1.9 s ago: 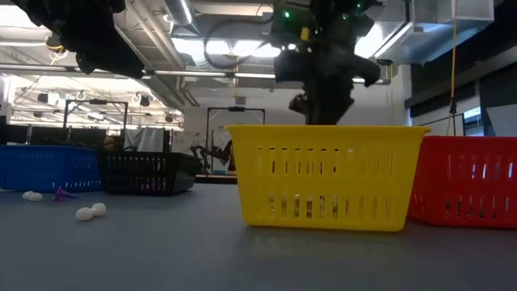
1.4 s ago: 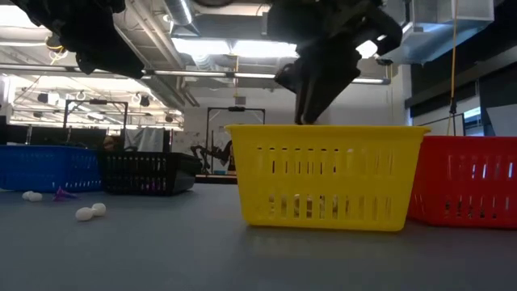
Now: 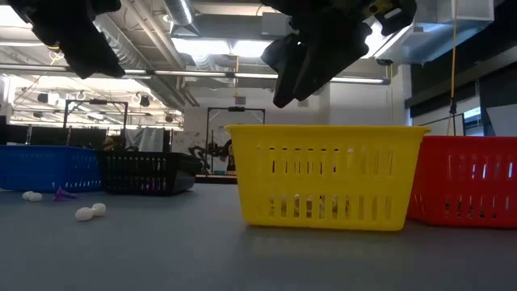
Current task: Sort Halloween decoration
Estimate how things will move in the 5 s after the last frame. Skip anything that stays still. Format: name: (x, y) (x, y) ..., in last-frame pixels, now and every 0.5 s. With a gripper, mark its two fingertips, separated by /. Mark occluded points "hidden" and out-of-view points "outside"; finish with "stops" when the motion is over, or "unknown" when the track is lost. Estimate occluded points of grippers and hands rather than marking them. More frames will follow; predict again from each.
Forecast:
white double-ball decoration: (90, 212) (90, 212) (90, 212) (90, 212) (90, 212) (87, 212) (85, 212) (89, 211) (93, 209) (103, 163) (118, 83)
robot's left gripper: (122, 74)/(117, 64) (156, 11)/outside (140, 70)/(113, 52) (106, 160)/(67, 155) (117, 195)/(80, 197) (104, 214)/(67, 218) (92, 220)/(73, 223) (91, 220)/(90, 221) (98, 211)/(97, 211) (104, 174)/(104, 174) (117, 87)/(117, 87)

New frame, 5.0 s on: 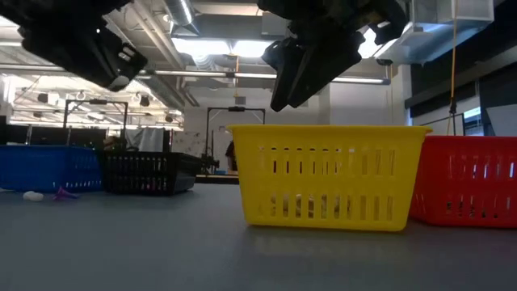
robot's left gripper: (117, 87)/(117, 87) (70, 120)/(70, 119) (63, 127)/(61, 126) (74, 123)/(72, 120) (78, 121)/(76, 118) (81, 121)/(79, 118) stops
robot's right gripper: (291, 105)/(275, 109) (285, 110)/(272, 112) (280, 118)/(271, 116) (277, 130)/(273, 129) (282, 168)/(279, 168) (279, 184)/(275, 185) (285, 200)/(281, 198) (287, 202)/(283, 200) (286, 202)/(284, 202) stops

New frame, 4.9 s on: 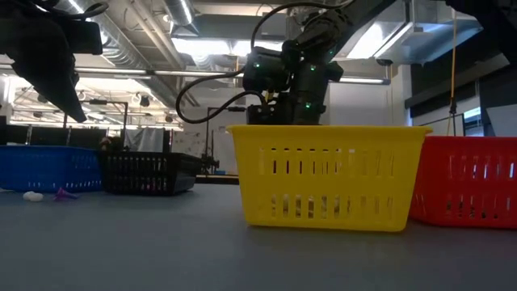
small black decoration: hidden hidden hidden hidden (391, 123) (418, 126) hidden hidden hidden hidden hidden
robot's left gripper: (82, 120)/(80, 117) (82, 120)/(81, 117) (82, 120)/(81, 117) (82, 120)/(81, 117) (83, 120)/(82, 117) (88, 117)/(86, 113) (88, 117)/(86, 113) (92, 114)/(90, 110) (111, 93)/(106, 85) (93, 103)/(73, 95) (78, 152)/(54, 151)
robot's right gripper: (286, 202)/(285, 201) (292, 186)/(291, 186) (298, 163)/(296, 163) (315, 126)/(313, 127) (393, 127)/(388, 129) (408, 135)/(402, 136) (408, 135)/(401, 136) (418, 132)/(392, 138) (415, 133)/(390, 138) (412, 133)/(387, 138) (411, 133)/(386, 139)

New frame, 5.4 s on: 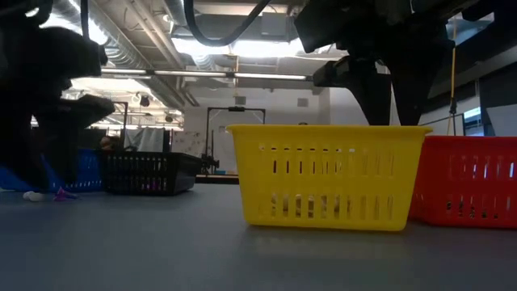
purple plastic decoration: (65, 195) (63, 194) (60, 194) (64, 192) (76, 186) (132, 146) (157, 137) (172, 137) hidden hidden hidden
robot's left gripper: (71, 183)/(46, 187) (70, 198)/(47, 205) (64, 200)/(51, 204) (63, 201)/(55, 203) (75, 190)/(69, 191) (130, 149)/(126, 148) (181, 124)/(181, 125) (174, 139)/(175, 141) (176, 140)/(178, 143) stops
robot's right gripper: (410, 133)/(385, 139) (405, 133)/(381, 139) (405, 133)/(381, 139) (405, 133)/(381, 139) (405, 133)/(381, 139) (405, 133)/(381, 139) (405, 133)/(381, 139) (407, 133)/(382, 139) (407, 133)/(382, 139) (372, 88)/(355, 92) (342, 143)/(332, 146)

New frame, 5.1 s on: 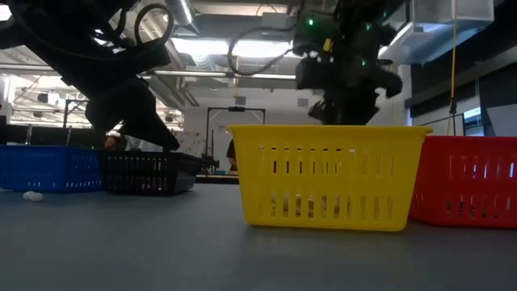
robot's right gripper: (336, 152)/(327, 154) (320, 165)/(313, 166) (311, 179)/(304, 180) (305, 192)/(299, 193) (296, 195)/(291, 195) (291, 198)/(287, 198) (290, 198)/(288, 198) (290, 199)/(288, 198) (286, 192)/(285, 192) (284, 186)/(282, 186) (282, 184)/(280, 185)

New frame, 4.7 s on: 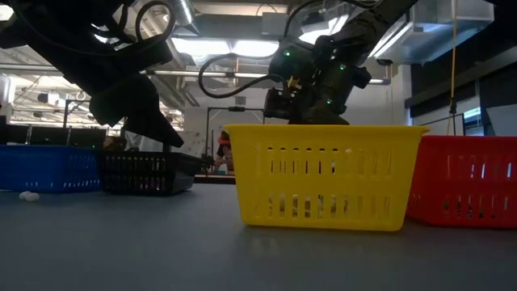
robot's left gripper: (179, 142)/(181, 145) (179, 141)/(181, 145) (179, 141)/(182, 145) (180, 141)/(182, 144) (180, 141)/(182, 144) (180, 141)/(182, 144) (180, 141)/(182, 144) (180, 141)/(182, 144) (180, 141)/(182, 144) (180, 141)/(182, 144) (190, 132)/(191, 136)
robot's right gripper: (283, 185)/(281, 185) (282, 184)/(280, 185) (278, 198)/(276, 197) (279, 201)/(278, 199) (280, 202)/(278, 201) (280, 202)/(279, 201) (277, 195)/(277, 195) (280, 168)/(279, 170) (331, 117)/(325, 127) (431, 109)/(410, 121) (440, 115)/(408, 126)

